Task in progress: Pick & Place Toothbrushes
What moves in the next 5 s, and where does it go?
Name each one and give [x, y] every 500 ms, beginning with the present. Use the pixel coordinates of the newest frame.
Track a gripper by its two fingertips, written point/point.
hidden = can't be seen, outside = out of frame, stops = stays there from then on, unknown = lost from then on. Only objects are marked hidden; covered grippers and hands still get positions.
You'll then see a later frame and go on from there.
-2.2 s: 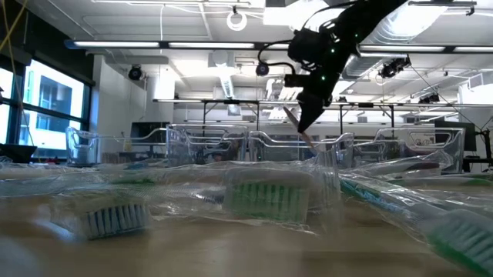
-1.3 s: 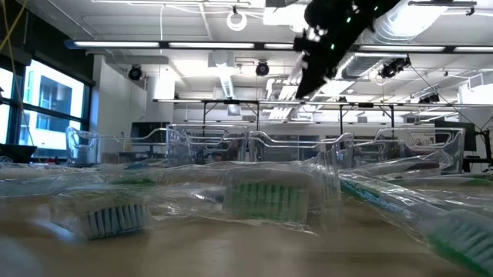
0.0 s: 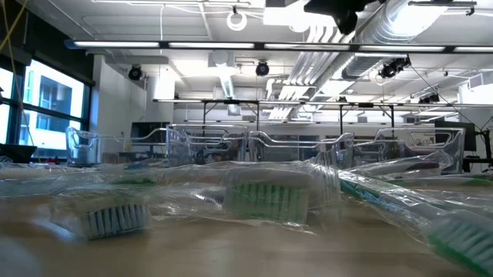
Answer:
robot's left gripper: outside outside [219, 27]/[219, 14] [218, 28]/[218, 15] [218, 28]/[218, 15] [218, 28]/[219, 14] [217, 29]/[219, 13] [215, 31]/[218, 13] [147, 52]/[154, 29] [65, 87]/[80, 75] [23, 138]/[40, 129]
robot's right gripper: [306, 10]/[306, 10] [313, 17]/[313, 17] [313, 15]/[313, 15] [313, 15]/[313, 15] [313, 15]/[313, 15] [313, 15]/[313, 15] [311, 25]/[311, 25] [312, 35]/[312, 36] stops

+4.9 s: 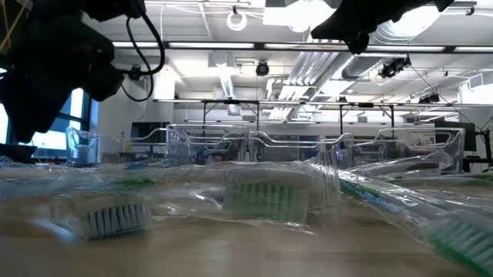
wrapped purple toothbrush: [65, 168] [65, 168] [65, 168] [65, 168] [68, 163] [70, 157] [73, 151] [157, 82] [243, 17] [271, 7] [288, 10]
robot's left gripper: [22, 137]/[38, 128] [36, 144]/[54, 136] [36, 169]/[54, 163] [40, 188]/[58, 184] [39, 191]/[52, 188] [38, 190]/[43, 189] [86, 156]/[89, 154] [216, 35]/[219, 32] outside outside outside
robot's right gripper: [312, 35]/[312, 36] [313, 36]/[313, 36] [313, 38]/[313, 38] [314, 40]/[314, 40] [314, 40]/[314, 41] [314, 41]/[314, 41] [315, 41]/[315, 41] [312, 34]/[312, 34] outside outside outside

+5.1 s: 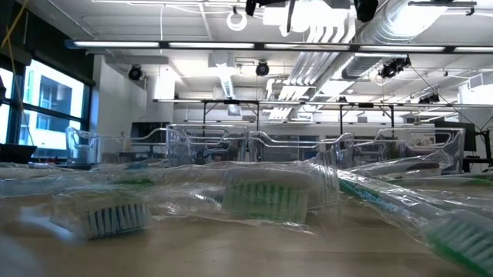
wrapped purple toothbrush: [291, 11] [294, 11] [296, 11] [298, 11] [298, 10] [298, 10] [298, 10] [297, 10] [297, 9] [297, 9] [304, 12]
robot's left gripper: outside [301, 1]/outside outside outside outside outside outside outside outside outside outside

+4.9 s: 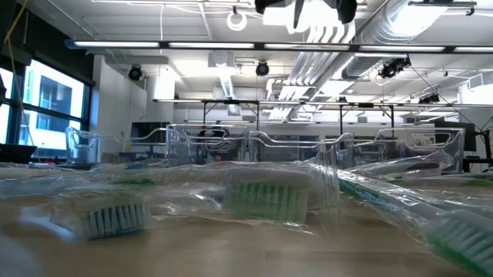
wrapped purple toothbrush: [298, 9] [330, 27] [358, 58] [366, 71] [370, 78] [370, 88] [370, 97] [371, 106] [375, 123] [385, 138] hidden
robot's right gripper: outside [331, 13]/[331, 14] [358, 57]/[358, 58] [363, 67]/[364, 67] [367, 73]/[368, 73] [372, 79]/[372, 79] [372, 87]/[373, 87] [367, 100]/[368, 100] [371, 119]/[372, 119] [382, 134]/[383, 134] [384, 136]/[385, 137]

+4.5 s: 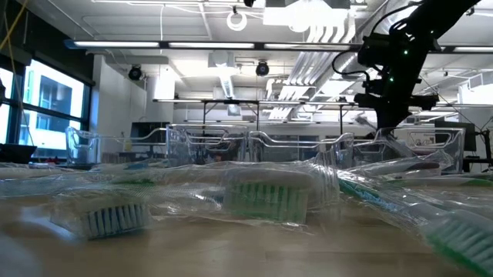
robot's left gripper: outside outside outside outside outside outside [278, 15]/[280, 4] [246, 45]/[251, 33] [196, 57]/[201, 44] [174, 60]/[181, 47] [116, 98]/[126, 89]
robot's right gripper: [382, 134]/[383, 134] [384, 136]/[385, 137] [384, 137]/[390, 138] [375, 124]/[384, 126] [352, 74]/[355, 78] [337, 47]/[337, 51] [331, 39]/[331, 43] [331, 35]/[330, 39] [329, 40]/[329, 44] stops

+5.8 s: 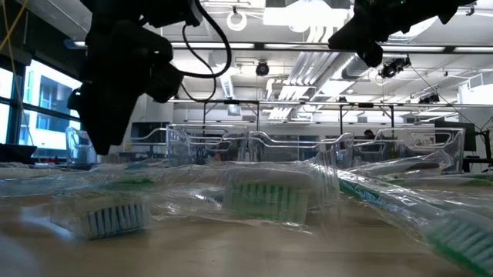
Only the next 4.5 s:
wrapped red and white toothbrush: [77, 172] [77, 172] [77, 172] [78, 172] [78, 172] [89, 163] [151, 120] [246, 49] [281, 16] [282, 14]
robot's left gripper: [102, 151]/[113, 142] [87, 166]/[99, 159] [80, 171]/[92, 164] [69, 196]/[80, 191] [66, 195]/[71, 194] [71, 182]/[72, 181] [151, 135]/[152, 133] [268, 46]/[268, 44] outside outside
robot's right gripper: [329, 42]/[330, 46] [329, 44]/[329, 47] [325, 54]/[326, 57] [323, 51]/[324, 55] [323, 51]/[324, 54] [324, 50]/[324, 54] [323, 42]/[323, 46] [336, 3]/[334, 8] outside outside

